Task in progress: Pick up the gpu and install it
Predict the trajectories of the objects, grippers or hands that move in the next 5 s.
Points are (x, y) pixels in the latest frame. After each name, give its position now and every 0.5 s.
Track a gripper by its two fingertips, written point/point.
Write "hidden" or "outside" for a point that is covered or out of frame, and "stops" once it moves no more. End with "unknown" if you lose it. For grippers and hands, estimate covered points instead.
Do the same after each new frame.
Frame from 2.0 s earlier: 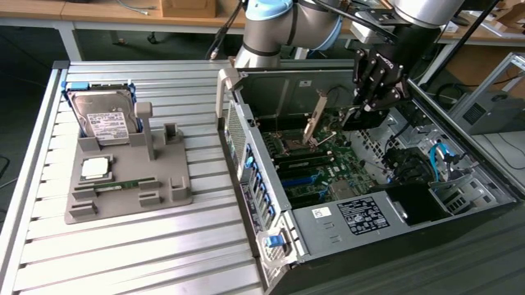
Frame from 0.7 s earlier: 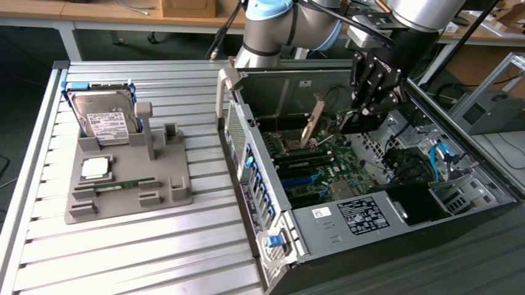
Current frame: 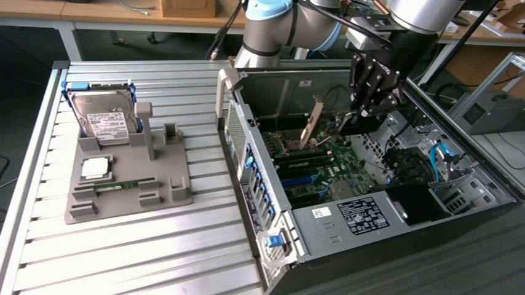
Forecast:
graphics card with metal bracket: (340, 125) (338, 126) (337, 126) (336, 127) (334, 127) (333, 128) (332, 128) (330, 129) (329, 130) stops
gripper: (351, 114)/(356, 120) (350, 115)/(355, 122) (349, 116)/(353, 122) (347, 116)/(351, 123) (346, 117)/(350, 123) (345, 117)/(349, 124) (343, 118)/(347, 124) (342, 118)/(346, 125) stops

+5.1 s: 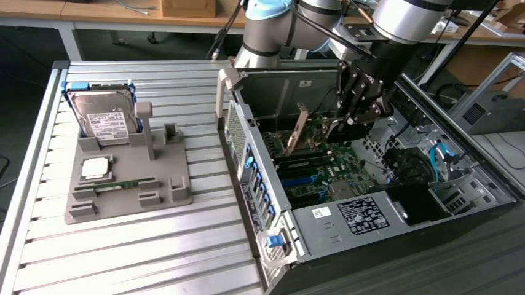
graphics card with metal bracket: (326, 132) (325, 133) (324, 134) (322, 134) (321, 135) (319, 135) (318, 136) (318, 137) stops
gripper: (338, 121)/(342, 128) (337, 122)/(341, 129) (335, 123)/(339, 129) (333, 123)/(337, 130) (332, 124)/(336, 131) (330, 125)/(335, 132) (330, 126)/(334, 132) stops

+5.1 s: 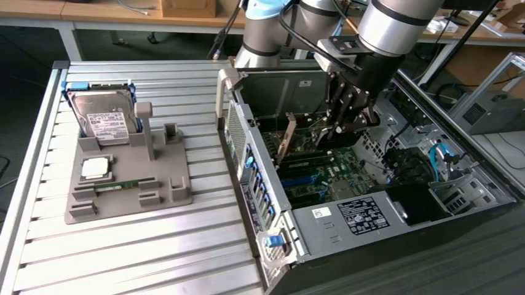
graphics card with metal bracket: (316, 140) (315, 141) (315, 142) (314, 142) (314, 144) (313, 144) (313, 145) (311, 145) stops
gripper: (328, 129)/(332, 136) (327, 130)/(331, 137) (327, 130)/(331, 137) (326, 131)/(330, 138) (326, 132)/(330, 139) (325, 132)/(329, 139) (324, 133)/(328, 140) (323, 134)/(327, 140) (321, 134)/(325, 141) stops

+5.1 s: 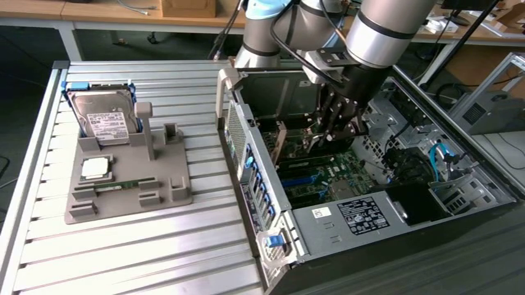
graphics card with metal bracket: (308, 147) (307, 149) (306, 151) (305, 153) (305, 155) (305, 157) (304, 159) (304, 161) (302, 162) (300, 164) (298, 166)
gripper: (319, 136)/(323, 143) (319, 138)/(323, 145) (318, 140)/(322, 147) (317, 141)/(321, 148) (316, 142)/(320, 149) (317, 145)/(321, 153) (317, 148)/(321, 155) (316, 149)/(320, 156) (313, 151)/(317, 158) (312, 153)/(316, 160) (310, 155)/(313, 162)

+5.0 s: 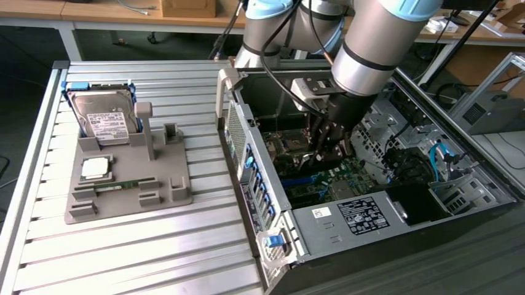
graphics card with metal bracket: (298, 166) (295, 168) (294, 169) (293, 169) (292, 170) (292, 171) stops

